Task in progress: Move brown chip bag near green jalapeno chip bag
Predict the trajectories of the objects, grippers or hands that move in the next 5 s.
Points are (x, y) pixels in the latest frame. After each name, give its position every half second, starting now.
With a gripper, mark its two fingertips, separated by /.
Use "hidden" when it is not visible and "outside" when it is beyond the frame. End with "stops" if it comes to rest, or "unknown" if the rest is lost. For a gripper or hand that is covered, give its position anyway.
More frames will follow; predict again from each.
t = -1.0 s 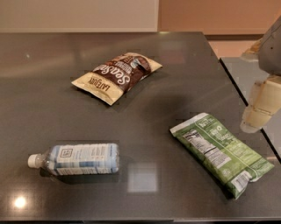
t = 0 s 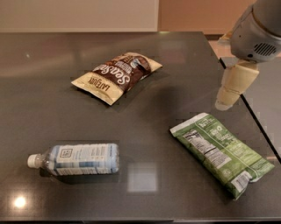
brown chip bag: (117, 77) (117, 77) (117, 77) (117, 77) (117, 77) (117, 77) (117, 77) (117, 76) (119, 75) (138, 77) (154, 79)
robot gripper: (221, 108)/(219, 42) (202, 94)/(199, 35) (183, 80)/(179, 27) (163, 81)/(157, 32) (144, 82)/(135, 38) (138, 83)/(131, 46) (133, 85)/(127, 55) (131, 83)/(126, 63) (132, 75)/(130, 68) (150, 75)/(148, 69) (166, 76)/(164, 70)

